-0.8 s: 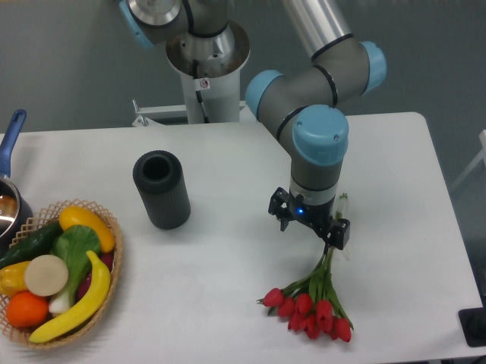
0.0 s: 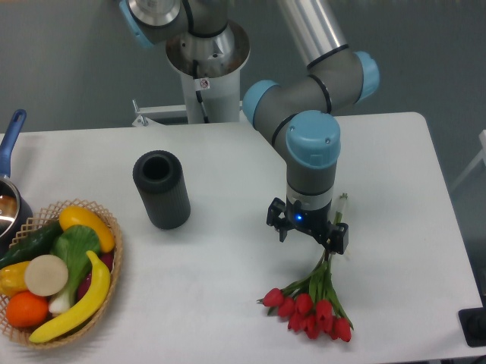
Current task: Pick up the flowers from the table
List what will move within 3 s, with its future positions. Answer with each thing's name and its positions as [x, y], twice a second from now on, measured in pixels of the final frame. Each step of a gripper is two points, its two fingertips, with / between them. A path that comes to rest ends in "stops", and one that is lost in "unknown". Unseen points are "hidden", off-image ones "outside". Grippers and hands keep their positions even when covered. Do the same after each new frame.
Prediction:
bouquet of red tulips: [317, 290] [318, 290] [318, 290] [319, 290] [321, 289] [325, 290] [329, 290]
gripper: [327, 256]/[286, 240] [322, 261]/[282, 246] [324, 280]/[284, 266] [329, 286]/[289, 272] [316, 279]/[316, 279] [329, 277]/[329, 277] [337, 279]/[337, 279]

